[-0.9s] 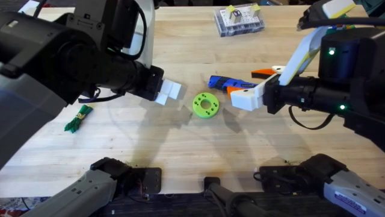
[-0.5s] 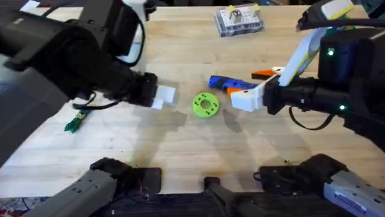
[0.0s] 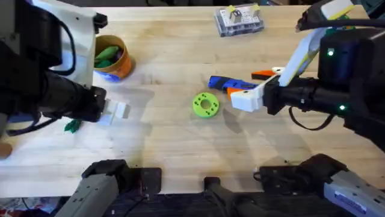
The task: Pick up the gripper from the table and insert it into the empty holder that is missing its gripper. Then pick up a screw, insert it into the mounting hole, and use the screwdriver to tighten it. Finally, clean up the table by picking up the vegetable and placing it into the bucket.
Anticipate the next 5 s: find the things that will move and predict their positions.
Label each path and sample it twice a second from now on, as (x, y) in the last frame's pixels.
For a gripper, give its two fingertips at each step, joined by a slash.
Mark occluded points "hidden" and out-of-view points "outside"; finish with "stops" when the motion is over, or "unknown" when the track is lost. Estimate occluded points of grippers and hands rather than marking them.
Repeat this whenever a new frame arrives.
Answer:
green toy vegetable bundle: (78, 119) (78, 119) (78, 119) (76, 118) (74, 110) (77, 87) (85, 44) (98, 45) (109, 55) stops
left gripper: (123, 116)/(83, 109) (100, 114)/(63, 109) (90, 117)/(55, 116) (80, 117)/(68, 117) (77, 110)/(71, 110) (79, 88)/(73, 88) (86, 45)/(80, 46) (98, 38)/(75, 37) (109, 40)/(69, 37) (118, 45)/(73, 37) (133, 57)/(88, 48)
right gripper: (227, 89)/(251, 75) (227, 89)/(251, 75) (227, 89)/(251, 75) (227, 89)/(251, 75) (227, 89)/(251, 75) (227, 89)/(251, 75) (227, 89)/(251, 75) (229, 93)/(252, 80) (235, 93)/(260, 80) (257, 75)/(286, 62) (260, 75)/(289, 65)

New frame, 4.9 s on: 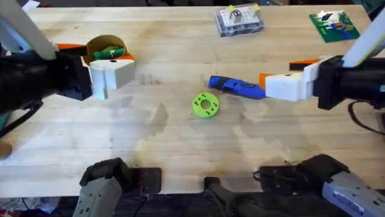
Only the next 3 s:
left gripper: (133, 57)/(88, 48) (133, 57)/(88, 48) (134, 59)/(90, 50) (135, 61)/(93, 54) (136, 64)/(96, 57) (137, 66)/(98, 60) (138, 66)/(100, 61)
right gripper: (260, 75)/(289, 65) (260, 75)/(289, 65) (261, 75)/(290, 65) (263, 74)/(292, 66) (267, 73)/(296, 66) (273, 72)/(301, 67) (276, 71)/(304, 67)

